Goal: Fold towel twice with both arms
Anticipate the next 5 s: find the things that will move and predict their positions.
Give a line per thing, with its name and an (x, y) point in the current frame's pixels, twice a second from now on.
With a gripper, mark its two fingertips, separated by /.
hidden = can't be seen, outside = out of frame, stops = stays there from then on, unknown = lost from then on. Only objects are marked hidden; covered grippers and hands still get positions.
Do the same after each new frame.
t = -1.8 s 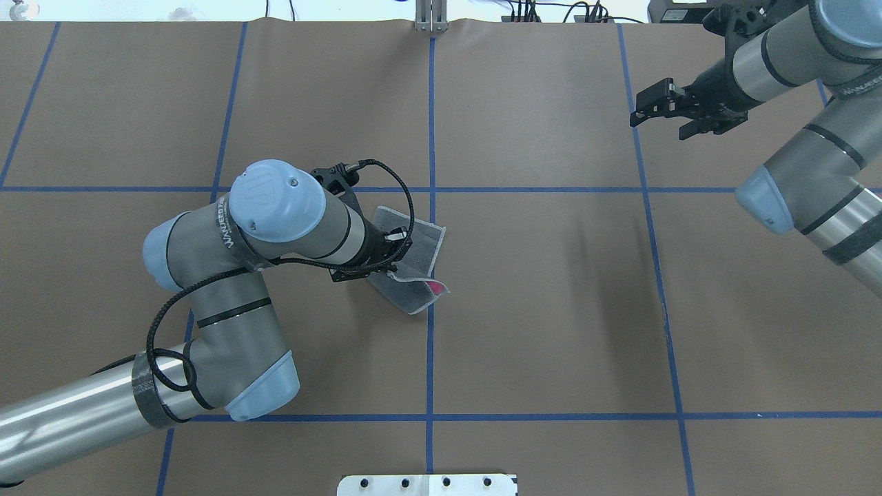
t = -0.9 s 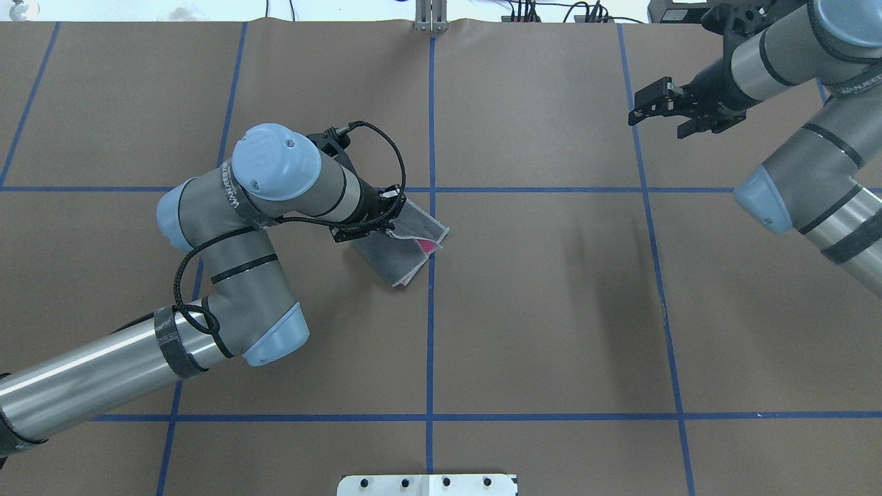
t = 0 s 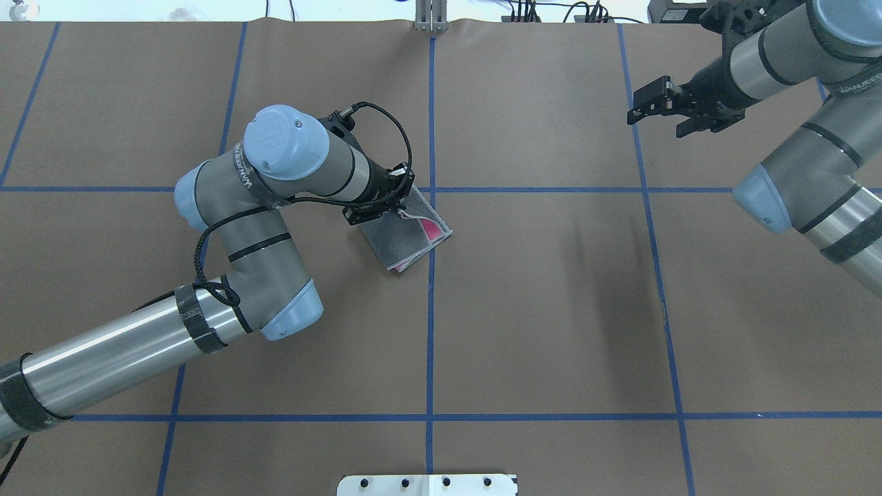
robot's left gripper: (399, 208)/(400, 207) (405, 196)/(406, 195) (398, 188)/(400, 187) (401, 191)/(418, 174) (397, 166)/(427, 126) (365, 147)/(397, 108) (263, 137)/(300, 107) (222, 126)/(260, 98) (211, 118)/(250, 88) stops
robot's right gripper: (630, 121)/(675, 132) (630, 121)/(675, 133) (629, 119)/(674, 131) (631, 121)/(677, 133) (631, 122)/(676, 134) (595, 132)/(640, 145) (510, 147)/(556, 166) (437, 190)/(462, 200) (404, 207)/(404, 207) (399, 198)/(399, 198) (420, 169)/(420, 169)

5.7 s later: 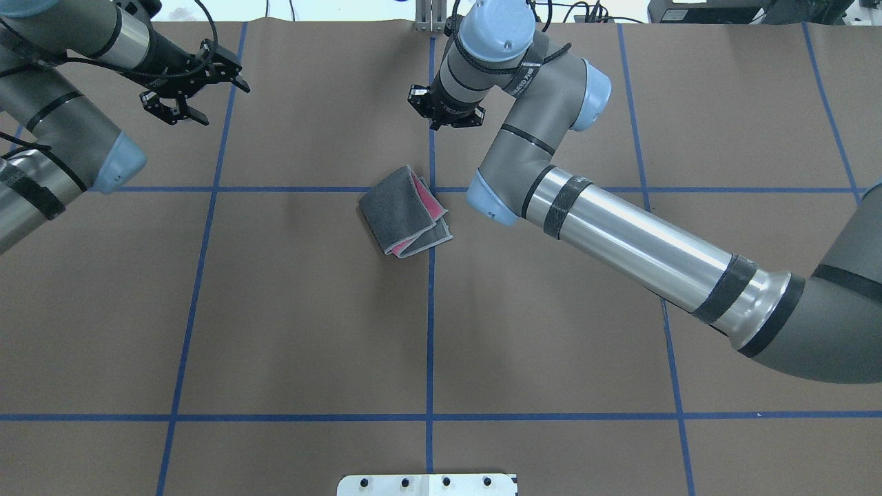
grey and pink towel: (405, 214) (405, 214) (405, 214) (405, 214) (405, 214) (405, 214) (420, 212) (438, 211) (451, 209) stops
robot's left gripper: (209, 121)/(247, 92) (210, 121)/(248, 92) (210, 121)/(248, 92) (210, 122)/(248, 92) (211, 122)/(249, 93) (210, 123)/(248, 94) (210, 123)/(249, 94) (211, 124)/(249, 95) (212, 123)/(250, 93) (191, 105)/(231, 80) (49, 58)/(98, 55)
robot's right gripper: (436, 128)/(436, 128) (425, 158)/(437, 161) (415, 186)/(448, 194) (413, 208)/(437, 213) (417, 219)/(439, 223) (427, 217)/(428, 217) (437, 209)/(438, 209) (469, 213)/(470, 213) (485, 178)/(506, 184) (550, 108)/(595, 124) (706, 83)/(754, 79)

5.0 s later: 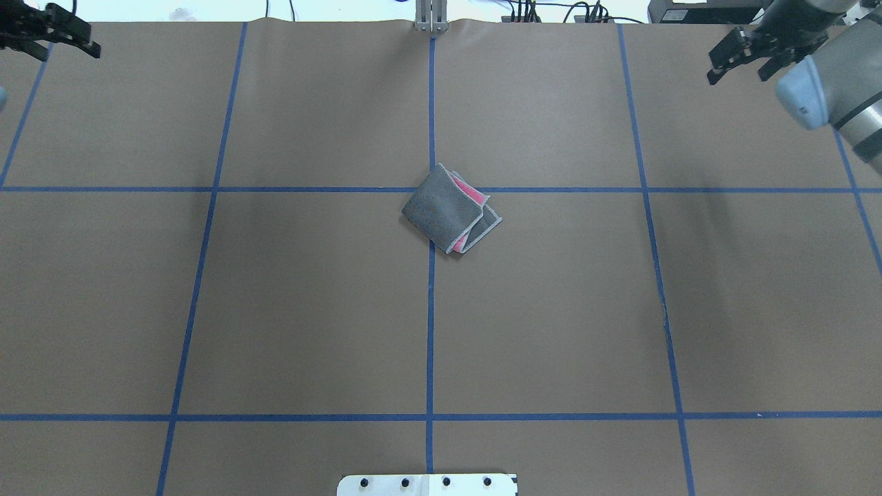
robot's left gripper: (46, 57)/(95, 55) outside outside outside outside outside outside stops
robot's right gripper: (709, 82)/(757, 79) (880, 88)/outside outside outside outside outside outside outside outside stops

